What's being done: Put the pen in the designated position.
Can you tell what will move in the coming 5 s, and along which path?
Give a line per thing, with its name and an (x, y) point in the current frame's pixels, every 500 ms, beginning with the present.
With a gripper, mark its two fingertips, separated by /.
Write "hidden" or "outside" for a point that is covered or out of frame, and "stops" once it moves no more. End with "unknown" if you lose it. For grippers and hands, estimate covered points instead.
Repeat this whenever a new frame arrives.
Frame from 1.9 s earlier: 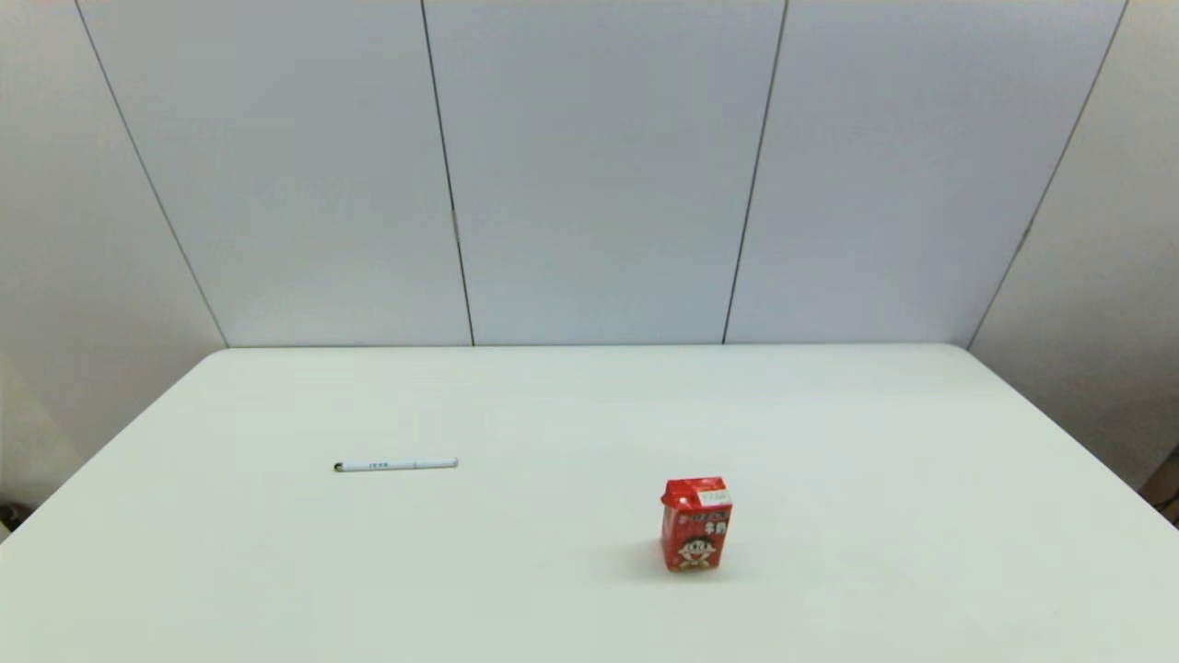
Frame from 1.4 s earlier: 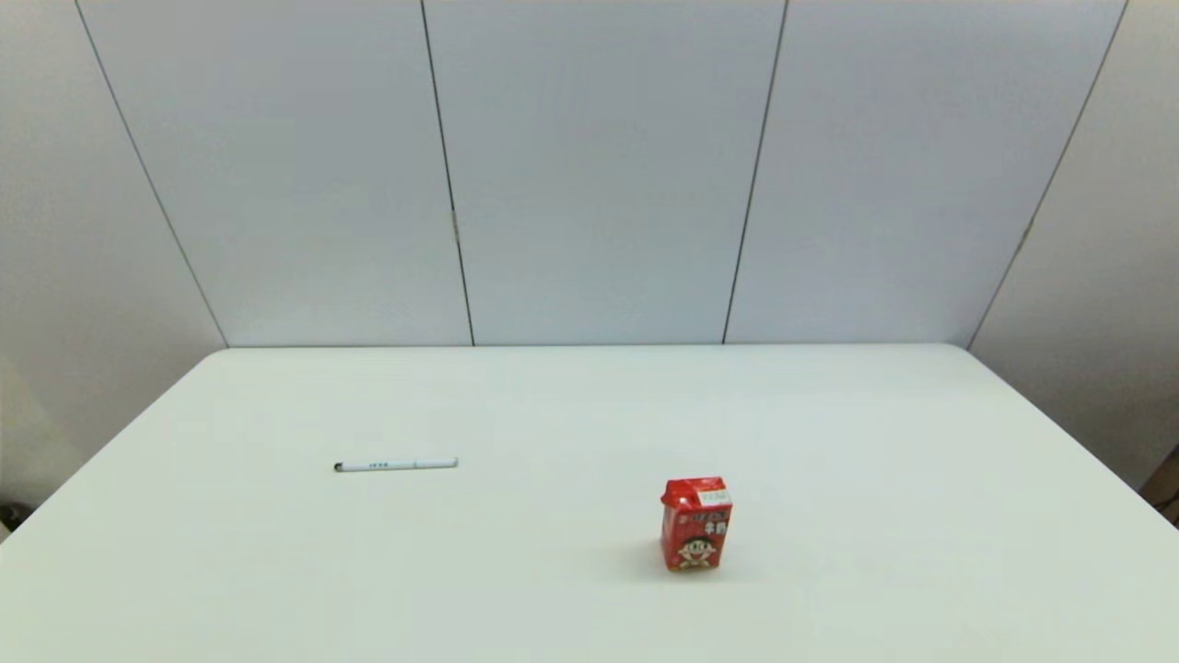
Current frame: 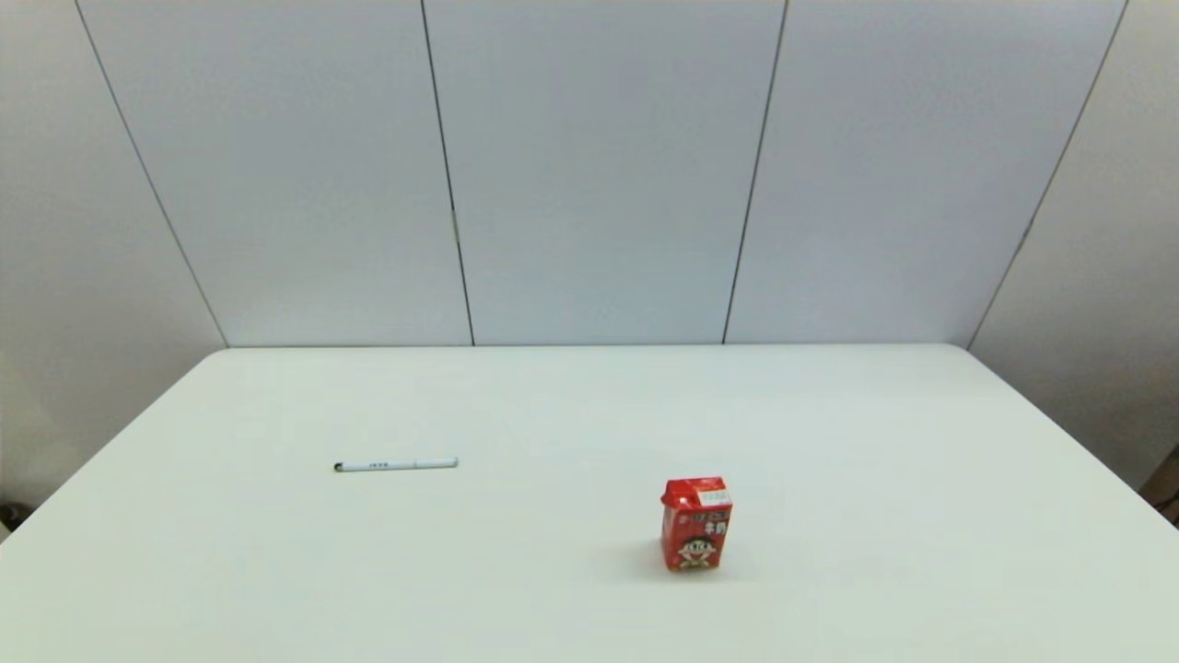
robot's left gripper: outside outside outside/(5, 441) outside/(138, 266) (200, 209)/(292, 269) (361, 256)/(391, 333) (411, 310)/(403, 388) (379, 387)/(350, 461) (387, 395)/(361, 460) (402, 403)/(384, 465) (401, 427)/(385, 490)

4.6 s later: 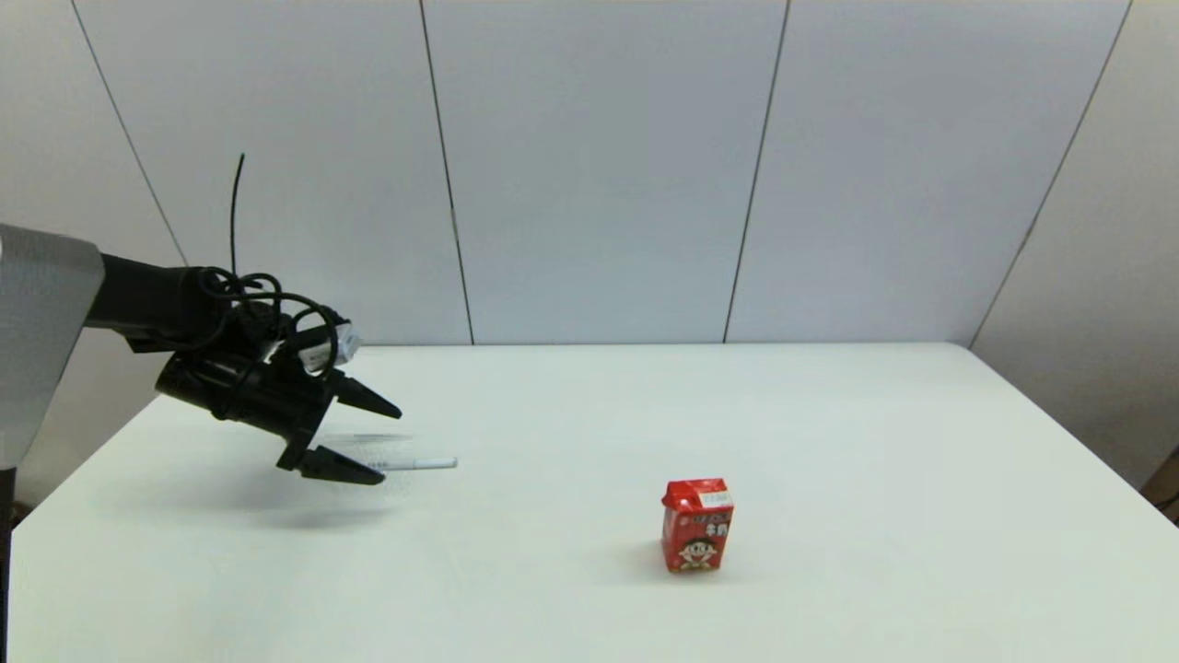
white pen: (396, 466) (396, 466) (396, 466) (396, 466) (395, 467) (392, 468) (389, 454) (391, 435) (428, 425) (501, 410) (578, 400)
robot's left gripper: (403, 412)/(384, 473) (401, 430)/(385, 494) (401, 439)/(386, 504) (402, 440)/(386, 504) (399, 454)/(392, 485) (396, 468)/(395, 470) (391, 454)/(390, 457) (384, 432)/(384, 434) (425, 423)/(425, 426) (502, 409)/(502, 412) (582, 397)/(582, 400)

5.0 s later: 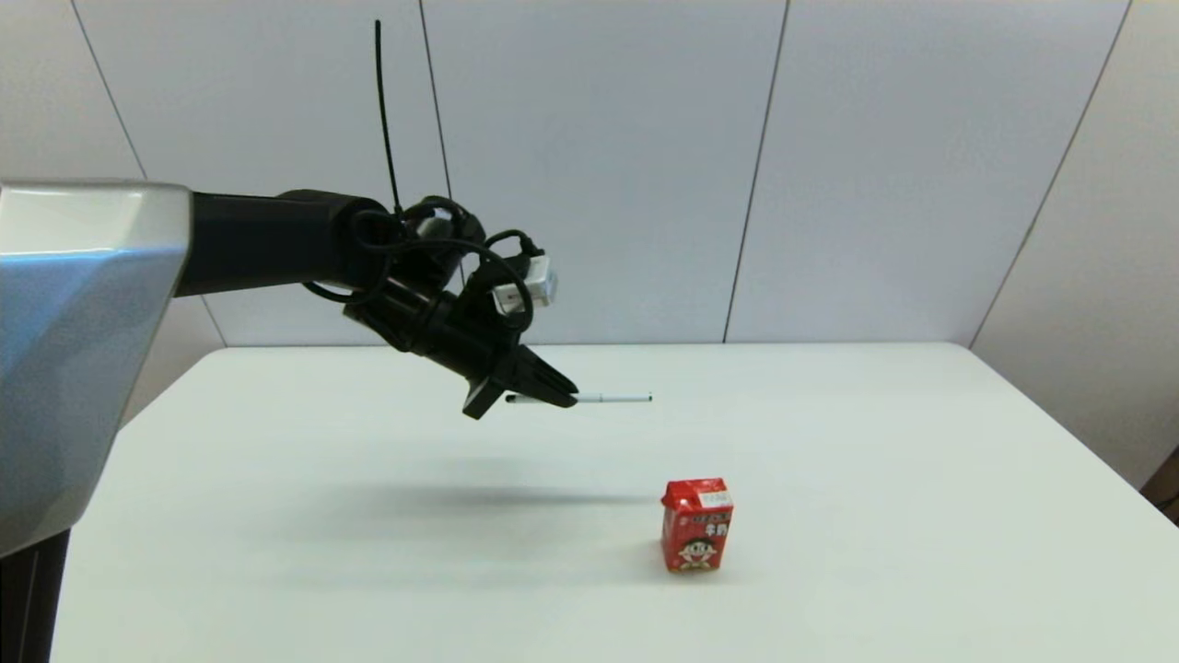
white pen: (578, 400) (635, 407) (643, 424) (645, 442) (642, 454) stops
robot's left gripper: (582, 397)/(582, 400) (640, 404)/(640, 406) (645, 423)/(645, 426) (648, 439)/(649, 442) (647, 452)/(647, 455) (646, 457)/(647, 460) (644, 447)/(650, 474) (636, 433)/(647, 480) (617, 400)/(634, 458) (570, 351)/(596, 414) (422, 291)/(467, 353)

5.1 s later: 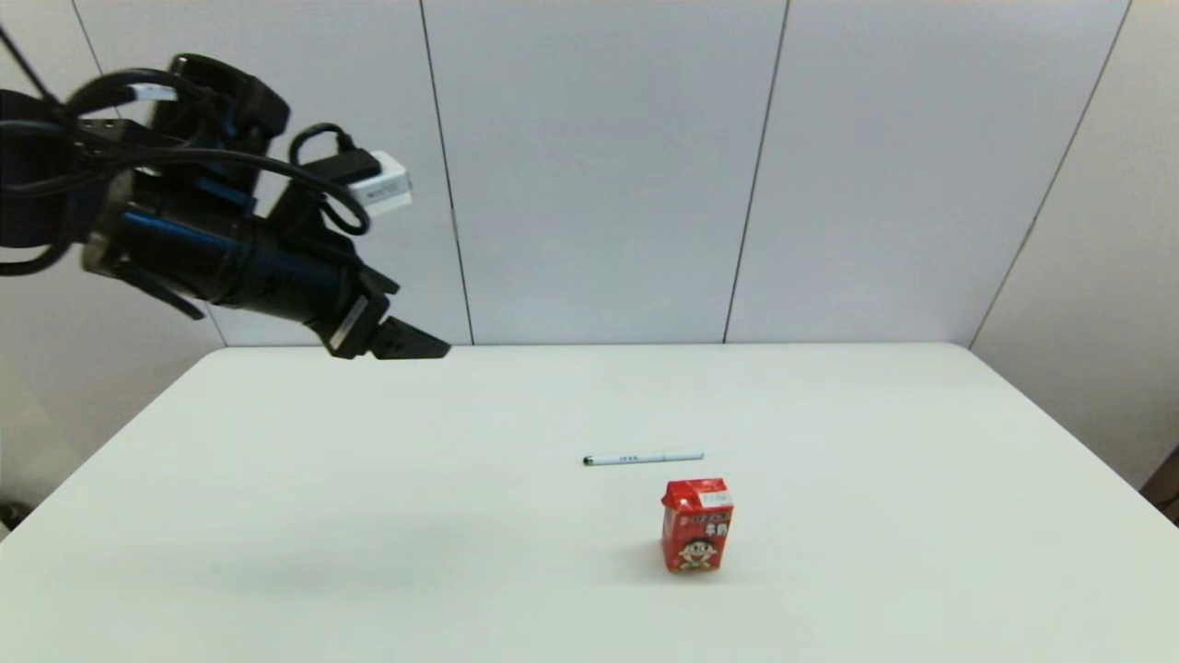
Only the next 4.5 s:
robot's left gripper: (396, 287)/(445, 347) (205, 270)/(293, 307) (62, 360)/(187, 376) (2, 557)/(141, 583) outside outside outside stops

